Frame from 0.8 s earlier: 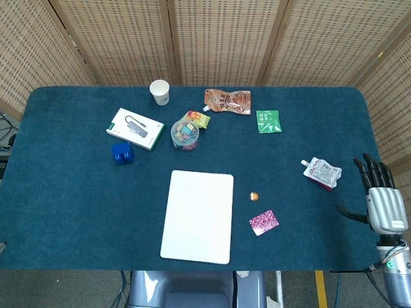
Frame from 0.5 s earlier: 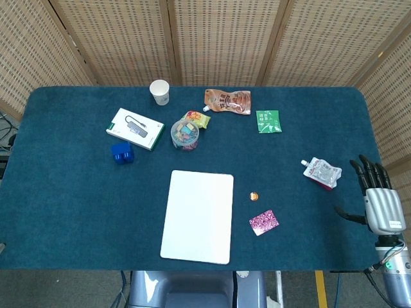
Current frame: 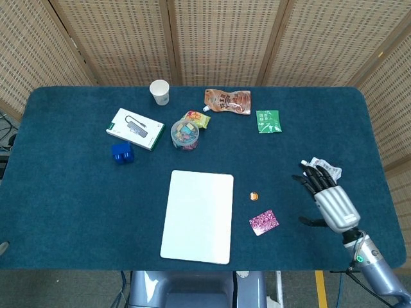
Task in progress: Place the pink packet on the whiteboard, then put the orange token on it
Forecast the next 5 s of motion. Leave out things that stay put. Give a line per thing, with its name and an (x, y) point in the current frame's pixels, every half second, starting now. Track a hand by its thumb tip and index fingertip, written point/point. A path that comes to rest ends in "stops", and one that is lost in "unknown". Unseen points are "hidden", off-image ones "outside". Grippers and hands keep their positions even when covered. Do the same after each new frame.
pink patterned packet: (264, 223) (264, 223) (264, 223) (264, 223) (263, 222) (262, 224) (247, 225) (221, 222) (201, 217) (195, 215) (195, 215)
right robot hand: (299, 219)/(293, 176) (278, 230)/(262, 198) (272, 232)/(257, 205) (269, 233)/(255, 209) (268, 232)/(254, 210) (264, 232)/(255, 215) (249, 230)/(242, 217) (223, 228)/(217, 216) (211, 225)/(195, 196) (227, 208)/(216, 181) (249, 201)/(242, 184)

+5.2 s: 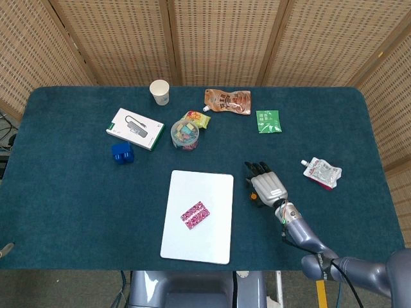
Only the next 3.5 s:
round orange token: (254, 196) (254, 196) (253, 197) (250, 199) (223, 205) (198, 218) (190, 218) (189, 217)
right robot hand: (255, 202)/(249, 186) (255, 201)/(252, 190) (254, 201)/(252, 192) (251, 203)/(249, 194) (224, 210)/(222, 199) (198, 223)/(195, 212) (192, 224)/(187, 212) (192, 224)/(186, 210)

